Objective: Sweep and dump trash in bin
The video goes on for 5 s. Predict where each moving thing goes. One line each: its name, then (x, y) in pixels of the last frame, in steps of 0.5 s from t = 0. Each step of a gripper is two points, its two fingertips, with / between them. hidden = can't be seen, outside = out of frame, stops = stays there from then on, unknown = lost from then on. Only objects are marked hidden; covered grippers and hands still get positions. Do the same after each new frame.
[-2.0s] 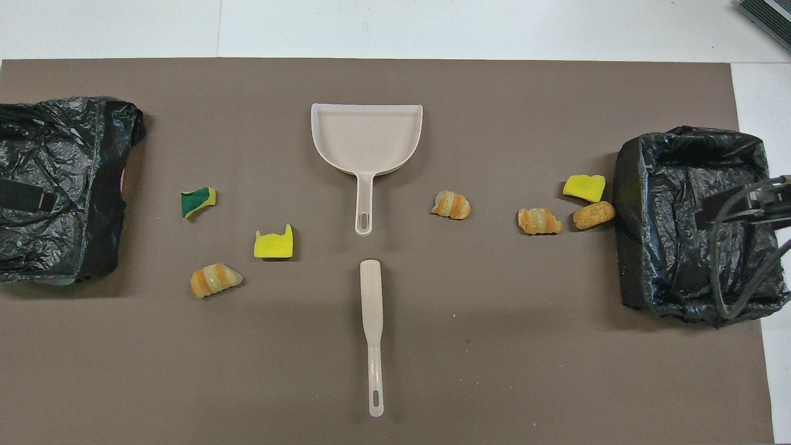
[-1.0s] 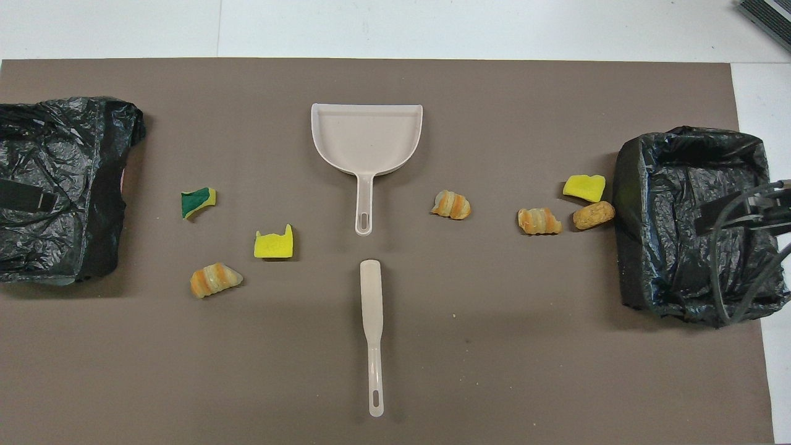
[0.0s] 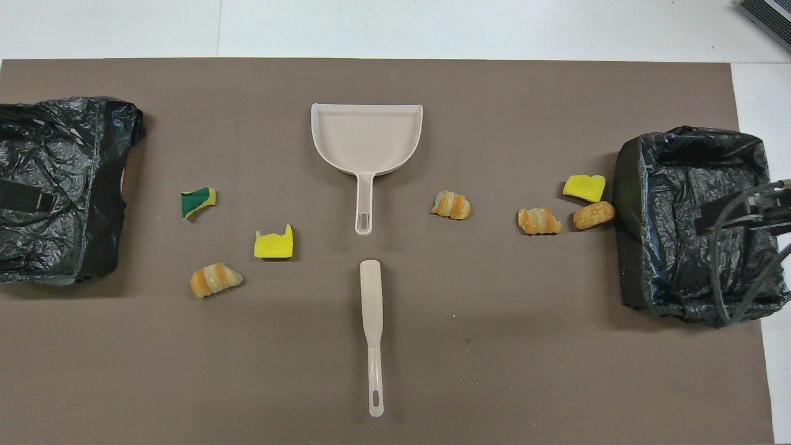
robot's left gripper: (41, 201)/outside (41, 201)/outside (33, 201)/outside (34, 202)/outside (47, 211)/outside (97, 227)/(27, 209) (224, 250)/(157, 236) (313, 309)/(255, 299) (368, 345)/(315, 338) (397, 359)/(350, 353) (393, 366)/(351, 360)
robot's right gripper: (773, 226)/(702, 227) (773, 226)/(702, 227) (773, 226)/(702, 227) (774, 226)/(703, 227) (784, 228)/(713, 227) (758, 222)/(686, 227) (668, 215)/(599, 215) (557, 206)/(499, 204) (473, 200)/(420, 199) (415, 210)/(369, 206) (390, 218)/(346, 213)

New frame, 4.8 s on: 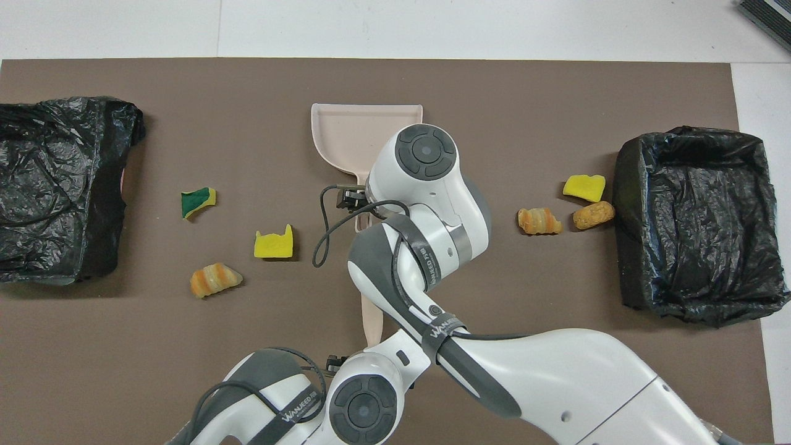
beige dustpan: (366, 148) (367, 148) (371, 145) (393, 139) (419, 155) (407, 194) (384, 233) (388, 261) (385, 272) stops
beige hand brush: (373, 334) (375, 334) (371, 337) (346, 342) (283, 329) (201, 304) (155, 294) (181, 287) (215, 273) (226, 270) (207, 238)
green and yellow sponge piece: (196, 201) (196, 201) (196, 201) (196, 201) (196, 201) (196, 201) (196, 201) (199, 198) (215, 186) (224, 187) (226, 188)
striped croissant piece: (215, 279) (215, 279) (215, 279) (215, 279) (215, 279) (215, 279) (215, 279) (222, 278) (248, 274) (259, 274) (261, 274)
robot's left gripper: (394, 367)/(349, 361) (388, 365)/(356, 361) (377, 365)/(364, 363) (353, 369)/(339, 368) (292, 356)/(277, 357) (210, 326)/(194, 331) (165, 318)/(150, 324) (183, 313)/(168, 317) (225, 299)/(211, 301) (226, 299)/(213, 297) (209, 275)/(195, 271)
robot's right gripper: (399, 214)/(354, 208) (385, 216)/(354, 214) (382, 211)/(366, 211) (422, 201)/(406, 204) (492, 208)/(479, 217) (486, 226)/(476, 239) (466, 246)/(460, 262) (474, 264)/(472, 281) (471, 265)/(470, 281) (468, 269)/(468, 285) (469, 272)/(469, 288)

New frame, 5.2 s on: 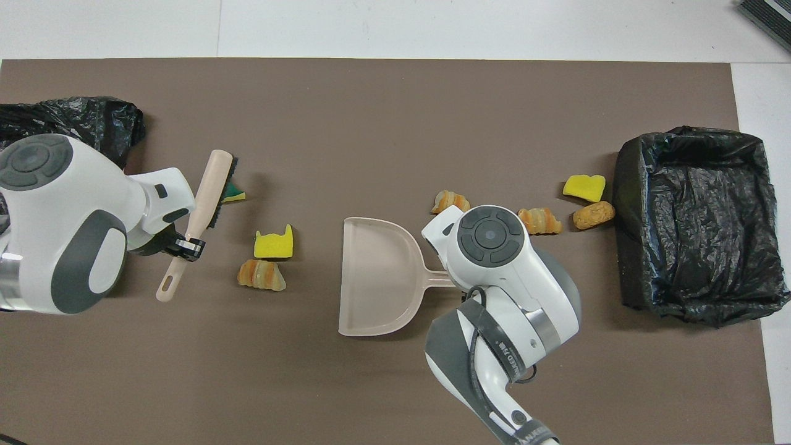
beige hand brush: (195, 221) (152, 197) (179, 218) (228, 250) (257, 264) (249, 276) (256, 286) (282, 294) (318, 302) (340, 301) (330, 304)
green and yellow sponge piece: (226, 188) (226, 188) (234, 194) (280, 226) (298, 239) (300, 241) (306, 243) (316, 248) (346, 255) (373, 260) (382, 255)
yellow sponge piece: (274, 244) (274, 244) (274, 244) (288, 262) (305, 274) (309, 277) (319, 278) (336, 281) (367, 292) (395, 299) (406, 295)
striped croissant piece: (261, 274) (261, 274) (261, 274) (262, 274) (274, 285) (277, 289) (289, 293) (311, 301) (338, 309) (362, 314) (371, 312)
robot's left gripper: (190, 254)/(177, 250) (143, 226)/(130, 222) (167, 245)/(155, 240) (218, 283)/(207, 277) (255, 296)/(243, 291) (250, 302)/(236, 301) (240, 319)/(226, 322) (268, 315)/(254, 316) (320, 336)/(307, 334) (344, 328)/(331, 326) (335, 331)/(322, 332)

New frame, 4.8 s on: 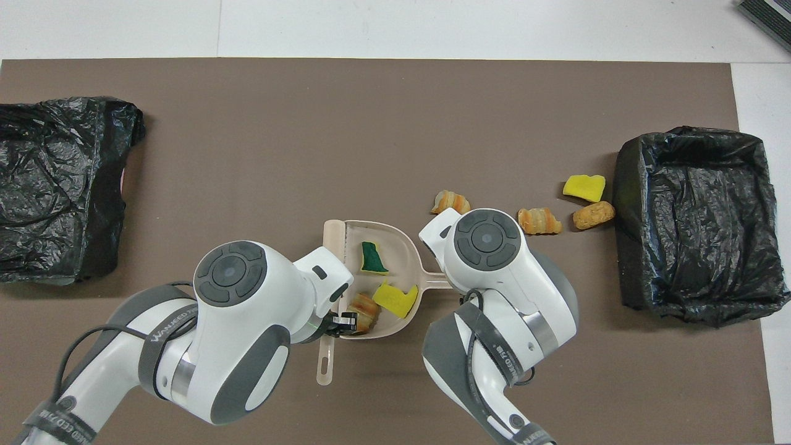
beige dustpan: (383, 279) (416, 267) (453, 256) (538, 254) (625, 253) (709, 250) (756, 219) (769, 213) (779, 210) (788, 210) (790, 206)
beige hand brush: (330, 299) (331, 316) (333, 335) (356, 374) (371, 402) (372, 405) (372, 401) stops
green and yellow sponge piece: (373, 260) (400, 246) (433, 233) (513, 232) (596, 232) (676, 230) (727, 201) (737, 199) (744, 198) (754, 199) (755, 194)
yellow sponge piece: (395, 299) (429, 286) (466, 274) (553, 271) (640, 270) (721, 268) (765, 240) (758, 238) (734, 242) (726, 252) (728, 258)
striped croissant piece: (361, 315) (391, 306) (427, 298) (513, 300) (599, 303) (678, 299) (716, 263) (690, 254) (677, 250) stops
robot's left gripper: (336, 329)/(322, 329) (339, 342)/(325, 345) (345, 363)/(331, 365) (374, 412)/(360, 413) (378, 432)/(364, 433) (378, 436)/(364, 436) (378, 427)/(361, 428) (370, 375)/(332, 375) (297, 291)/(241, 285) (185, 228)/(121, 218) (106, 195)/(33, 186)
robot's right gripper: (468, 273)/(467, 289) (489, 257)/(490, 274) (541, 231)/(545, 249) (617, 215)/(623, 234) (721, 219)/(730, 237) outside outside outside outside outside outside

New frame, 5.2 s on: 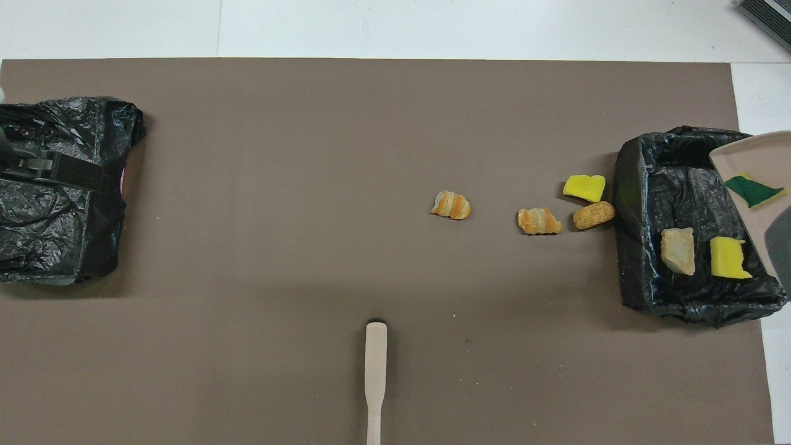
beige dustpan: (789, 204) (787, 205) (786, 213) (769, 219) (719, 217) (687, 203) (615, 199) (533, 191) (426, 188) (376, 189) (370, 188)
green and yellow sponge piece: (753, 190) (740, 198) (712, 224) (712, 224) (712, 224) (712, 224) (712, 224) hidden (712, 224) stops
robot's left gripper: (99, 183)/(26, 175) (87, 183)/(13, 174) (67, 181)/outside stops
robot's right gripper: outside outside outside outside outside outside (711, 263)/(694, 275) (582, 272)/(563, 278) (451, 270)/(432, 273) (381, 255)/(365, 254) (384, 253)/(348, 252)

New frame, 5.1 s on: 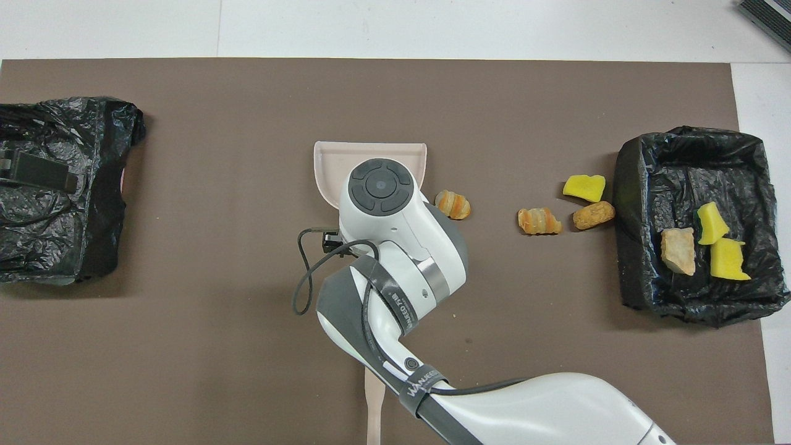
beige hand brush: (374, 396) (374, 396) (374, 396) (374, 396) (374, 396) (394, 391) (427, 384) (514, 347) (597, 302) (607, 283) (609, 267)
robot's left gripper: (67, 183)/outside (67, 183)/outside (67, 183)/outside (67, 183)/outside (81, 185)/(6, 177) (232, 188)/(168, 180) (337, 215)/(285, 210) (372, 221)/(325, 216) (383, 241)/(337, 235) (387, 245)/(344, 242) (384, 256)/(350, 254)
robot's right gripper: (386, 254)/(345, 252) (394, 294)/(346, 294) (390, 372)/(342, 365) (398, 426)/(351, 418) (393, 438)/(355, 433) (382, 435)/(369, 433) (419, 426)/(405, 423) (516, 380)/(501, 376) (621, 333)/(605, 333) (640, 311)/(625, 312) (634, 296)/(619, 297)

